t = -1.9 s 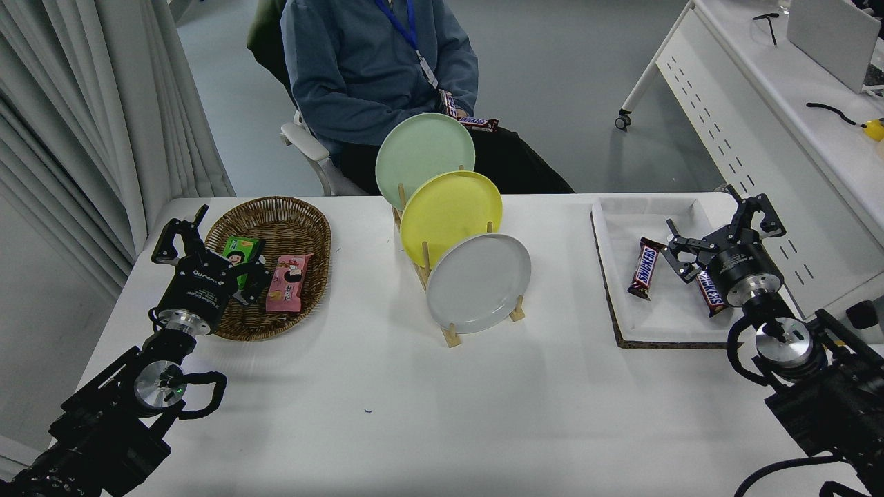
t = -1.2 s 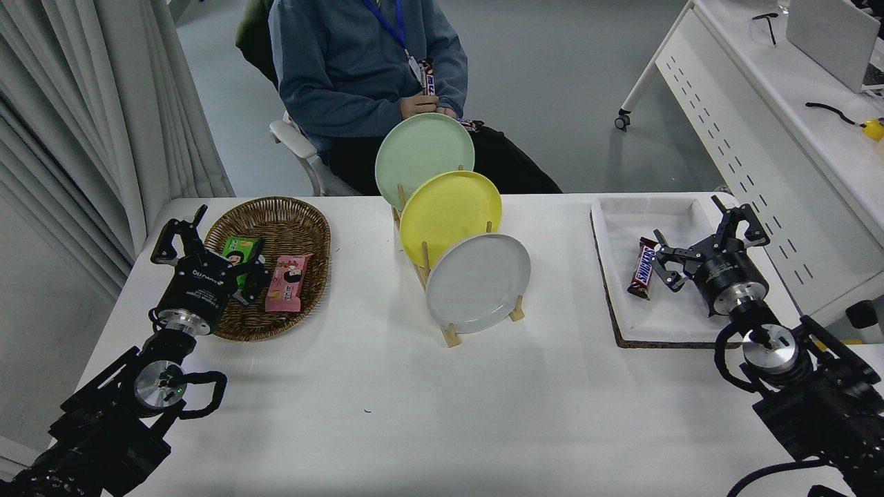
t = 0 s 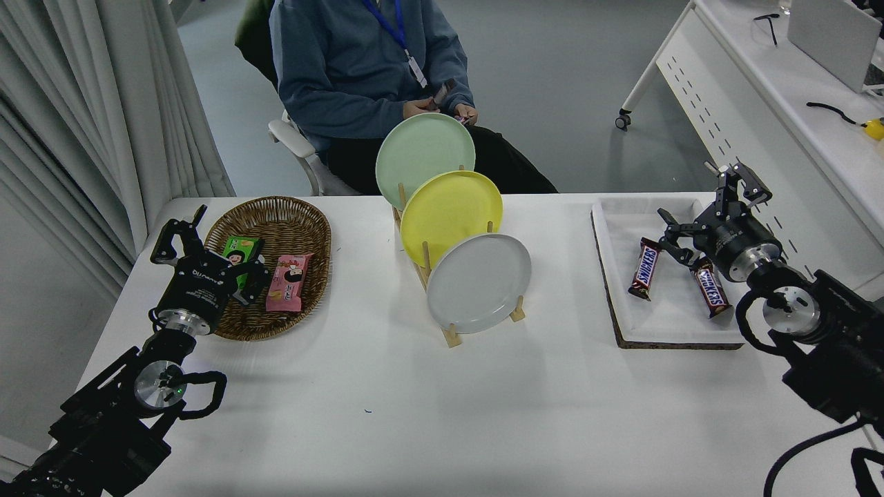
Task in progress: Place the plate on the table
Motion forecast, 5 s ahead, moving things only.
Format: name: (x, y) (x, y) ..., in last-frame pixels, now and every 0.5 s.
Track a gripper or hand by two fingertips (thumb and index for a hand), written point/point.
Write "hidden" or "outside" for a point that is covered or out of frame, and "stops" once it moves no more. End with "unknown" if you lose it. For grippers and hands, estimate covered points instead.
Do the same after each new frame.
left hand: (434, 99)/(438, 106) (427, 109)/(431, 115) (420, 112)/(425, 117) (420, 112)/(425, 117) (420, 112)/(425, 117) (424, 107)/(426, 114) (419, 110)/(426, 116) (430, 109)/(432, 115) (430, 109)/(432, 115) (428, 106)/(431, 113) (426, 96)/(429, 106)
robot's right gripper: (716, 165)/(671, 207) (655, 145)/(637, 201) (629, 150)/(616, 210) (556, 166)/(547, 227) (500, 173)/(501, 233) (486, 194)/(491, 253) (478, 196)/(486, 248) (469, 207)/(474, 238) (473, 214)/(475, 242) (481, 216)/(481, 237) (484, 220)/(484, 238)

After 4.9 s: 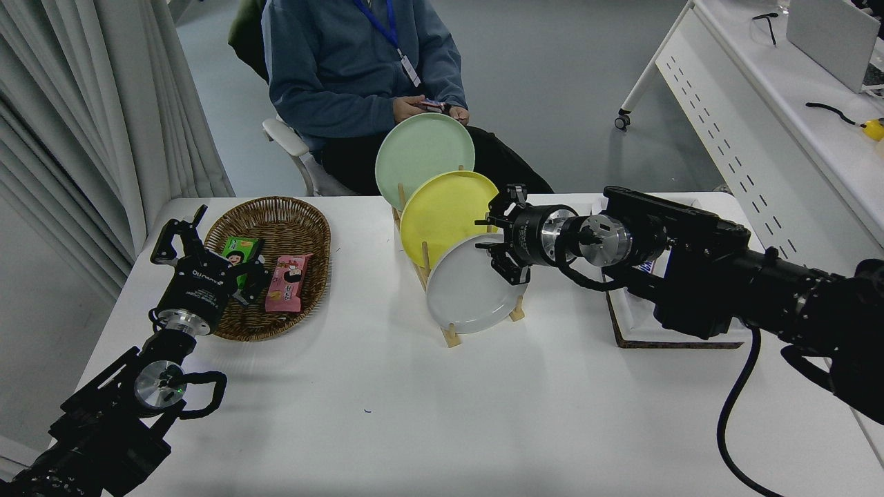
grey plate: (478, 283) (478, 283) (478, 284) (478, 284) (477, 282) (475, 282) (478, 257) (472, 185) (459, 110) (451, 175) (441, 263)
brown Snickers bar: (431, 105) (435, 79) (459, 69) (487, 108) (495, 127) (485, 99) (475, 104) hidden hidden hidden (499, 128)
brown Snickers bar: hidden (464, 126) (492, 134) (500, 137) (500, 139) (501, 139) (502, 139) hidden hidden hidden (503, 141)
left hand: (424, 97)/(425, 108) (436, 93)/(445, 99) (469, 87)/(468, 98) (480, 104)/(481, 115) (486, 120)/(486, 131) (476, 94)/(479, 105) (478, 111)/(483, 121) outside outside outside (490, 116)/(490, 133)
right hand: (449, 109)/(459, 120) (465, 115)/(474, 124) (495, 117)/(503, 127) (507, 120)/(513, 129) (508, 120)/(515, 131) (508, 120)/(516, 131) (508, 120)/(517, 131) outside (514, 123)/(522, 133) stops
robot's right gripper: (484, 219)/(484, 237) (484, 222)/(484, 236) (486, 221)/(486, 232) (484, 223)/(484, 232) (487, 223)/(487, 228) (487, 225)/(487, 225) (492, 207)/(492, 207) (502, 98)/(502, 98) (498, 38)/(498, 38) (493, 82)/(493, 82) (481, 211)/(481, 211)

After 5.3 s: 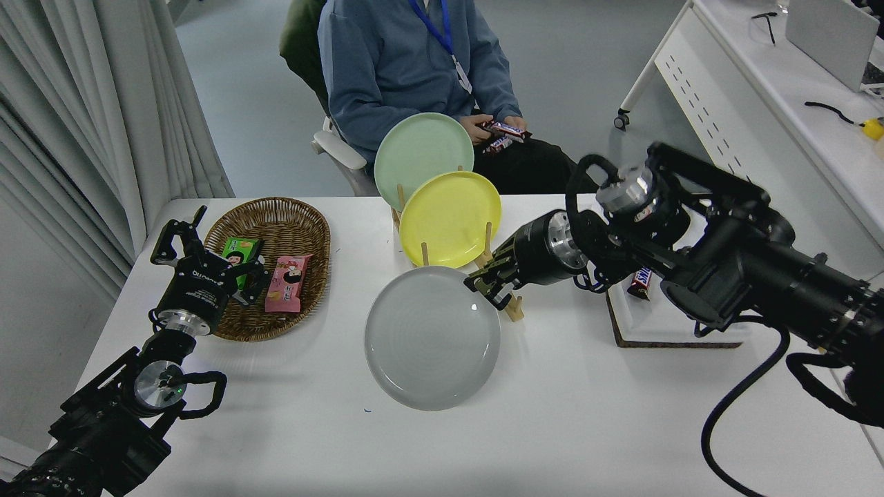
grey plate: (432, 338) (424, 400) (423, 415) (427, 420) (432, 417) (437, 414) (443, 415) stops
brown Snickers bar: (503, 130) (504, 131) (505, 131) (506, 131) (506, 131) (506, 131) (506, 131) (506, 131) (506, 131) (506, 127) (497, 111)
robot's right gripper: (475, 283)/(475, 283) (470, 354)/(470, 354) (469, 380)/(469, 380) (476, 385)/(476, 385) (482, 381)/(482, 381) (487, 379)/(487, 379) (501, 378)/(485, 390) (514, 354)/(479, 381) (489, 330)/(465, 372) (489, 243)/(464, 294) (561, 143)/(519, 190)

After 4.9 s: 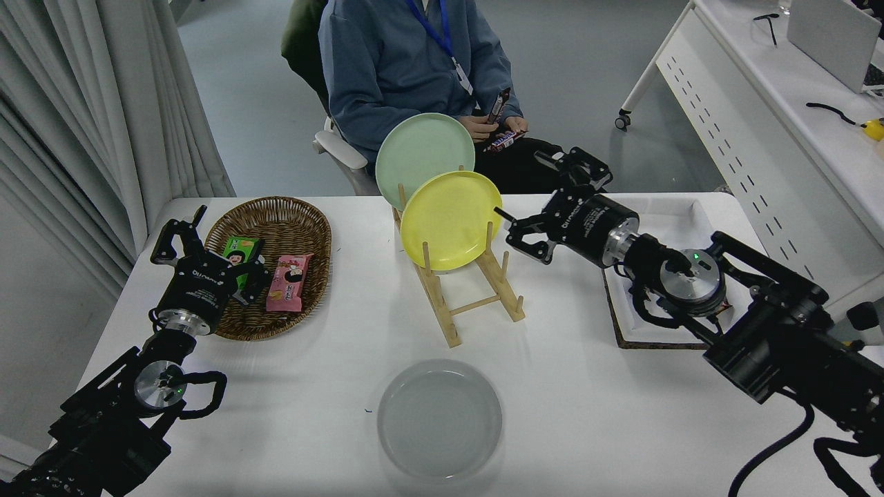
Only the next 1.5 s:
brown Snickers bar: (497, 108) (499, 126) (503, 133) (506, 134)
robot's right gripper: (543, 156)/(504, 204) (652, 120)/(597, 156) (681, 166)/(625, 194) (668, 199)/(615, 227)

